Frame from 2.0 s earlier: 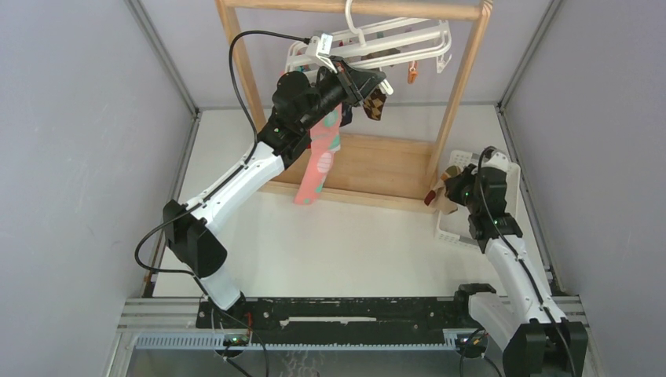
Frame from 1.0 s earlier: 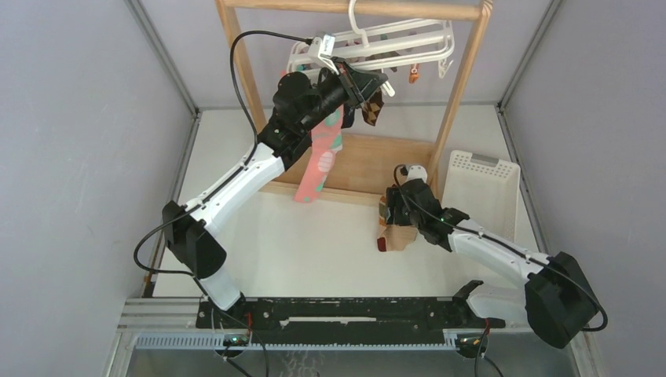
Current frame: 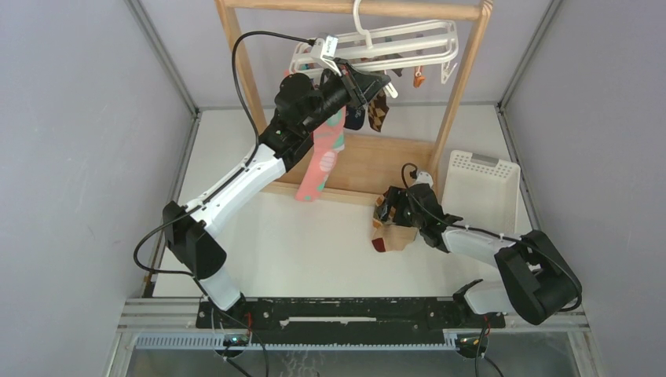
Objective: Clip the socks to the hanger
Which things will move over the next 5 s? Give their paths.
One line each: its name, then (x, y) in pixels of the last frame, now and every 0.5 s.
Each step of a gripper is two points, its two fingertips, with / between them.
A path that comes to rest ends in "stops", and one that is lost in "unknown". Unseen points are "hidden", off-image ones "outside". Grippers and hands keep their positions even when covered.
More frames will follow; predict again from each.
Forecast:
striped sock with maroon cuff: (391, 225) (391, 224) (388, 223) (387, 224) (387, 224) (387, 223) (390, 212) (392, 200) (394, 188) (396, 177) (398, 165)
white clip hanger: (376, 47) (376, 47) (376, 47) (376, 48) (377, 48) (377, 48) (380, 49) (383, 51) (386, 52) (389, 53) (393, 54)
right gripper: (386, 193)/(379, 217) (387, 194)/(380, 214) (387, 206)/(385, 211) (384, 202)/(380, 212) (381, 199)/(374, 213) (376, 199)/(369, 212) (380, 189)/(374, 200) (383, 178)/(378, 188) (387, 168)/(382, 177) (390, 158)/(387, 165) (394, 147)/(391, 153)

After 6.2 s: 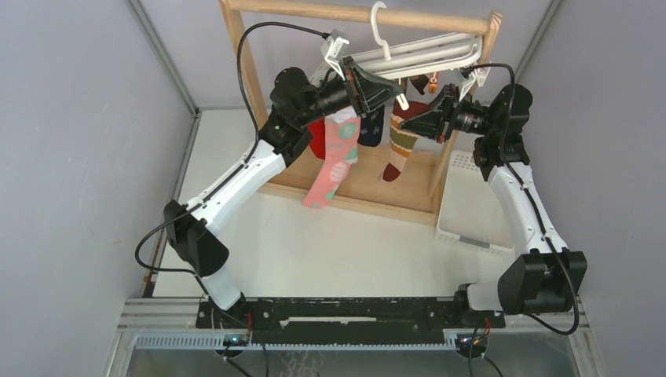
striped sock with maroon cuff: (403, 139) (402, 139) (400, 139) (400, 138) (400, 138) (406, 147) (428, 163) (474, 177) (494, 186) (476, 197) (458, 208)
left gripper: (402, 87)/(398, 94) (402, 87)/(398, 94) (402, 87)/(398, 94) (404, 90)/(401, 98) (407, 96)/(408, 109) (403, 101)/(411, 117) (396, 100)/(411, 119) (392, 94)/(409, 114) (391, 93)/(408, 112) stops
right gripper: (402, 123)/(402, 126) (400, 123)/(400, 126) (399, 123)/(399, 126) (397, 123)/(397, 126) (397, 123)/(397, 126) (402, 135)/(402, 138) (426, 153)/(426, 157) (474, 164)/(474, 169) (494, 163)/(492, 170) (468, 163)/(468, 175) (443, 162)/(444, 180)

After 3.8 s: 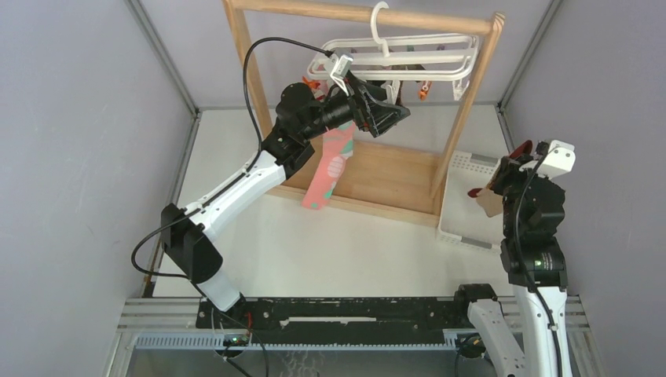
striped sock with maroon cuff: (501, 182) (482, 193) (464, 204) (448, 213) stops
left gripper: (391, 94)/(409, 112) (389, 93)/(407, 112) (388, 92)/(405, 111) (385, 90)/(403, 110) (379, 87)/(398, 105) (378, 86)/(397, 106) (378, 87)/(397, 108) (375, 87)/(397, 107) (378, 84)/(394, 101) (389, 77)/(394, 88) (384, 81)/(380, 89)
right gripper: (503, 164)/(501, 169) (477, 163)/(476, 173) (451, 162)/(452, 178) (428, 152)/(430, 176) (410, 102)/(413, 131) (399, 92)/(403, 120) (403, 83)/(411, 113) (405, 85)/(414, 116) (402, 91)/(414, 120) (400, 92)/(407, 106) (398, 93)/(401, 98)

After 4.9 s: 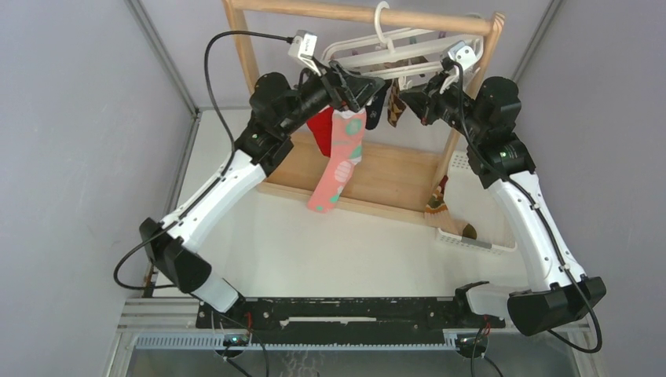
left gripper: (384, 79)/(379, 87) (387, 93)/(392, 99) (401, 83)/(401, 92) (406, 82)/(407, 90) (407, 81)/(407, 89) (407, 81)/(405, 88) (406, 80)/(403, 86) (401, 82)/(398, 88) stops
right gripper: (399, 93)/(402, 98) (396, 94)/(400, 98) (396, 95)/(399, 99) (396, 95)/(399, 99) (396, 95)/(398, 99) (394, 95)/(398, 99) (405, 112)/(416, 131) (430, 148)/(435, 170) (439, 176)/(434, 191) (436, 180)/(430, 193) (437, 183)/(433, 193)

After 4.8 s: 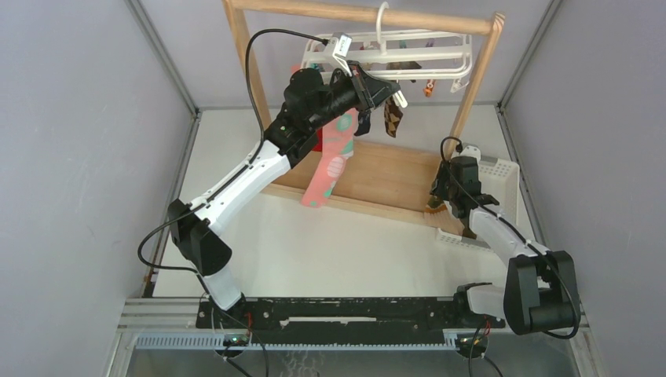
striped sock with maroon cuff: (447, 213) (447, 213) (447, 213) (447, 213) (445, 206) (428, 197) (406, 194) (408, 173) (411, 154) (412, 144) (411, 152)
white clip hanger: (387, 55) (389, 55) (388, 55) (389, 55) (389, 55) (391, 56) (396, 57) stops
right gripper: (436, 181)/(432, 194) (439, 186)/(437, 193) (438, 185)/(435, 193) (438, 185)/(436, 193) (434, 181)/(433, 186) (418, 171)/(419, 175) (408, 164)/(408, 167) (410, 140)/(410, 143) (412, 122)/(412, 125) (413, 117)/(413, 120) (411, 123)/(411, 127)

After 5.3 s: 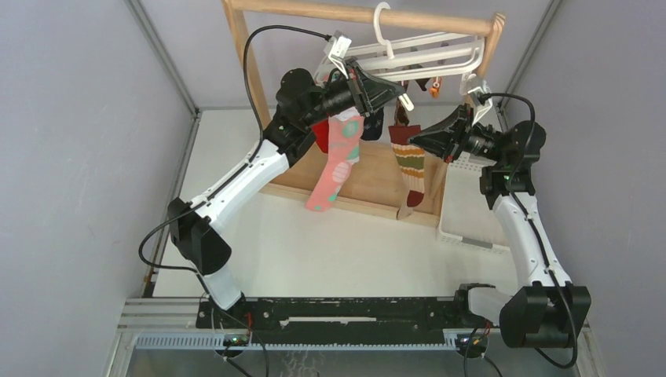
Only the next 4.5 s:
striped sock with maroon cuff: (410, 167) (411, 162) (414, 149) (419, 133) (417, 142) (414, 141) (407, 137) (392, 129) (389, 132) (393, 124)
left gripper: (404, 87)/(400, 94) (404, 87)/(400, 94) (404, 87)/(400, 94) (405, 87)/(401, 94) (405, 88)/(401, 94) (406, 89)/(406, 98) (396, 94)/(410, 108) (383, 105)/(398, 116) (366, 126)/(379, 137) (349, 150)/(362, 160)
right gripper: (409, 139)/(409, 142) (411, 133)/(411, 136) (415, 120)/(415, 123) (419, 112)/(419, 115) (417, 107)/(417, 110) (413, 107)/(413, 110) (415, 108)/(412, 116) (417, 124)/(416, 143) (415, 165)/(429, 186) (419, 187)/(426, 205)

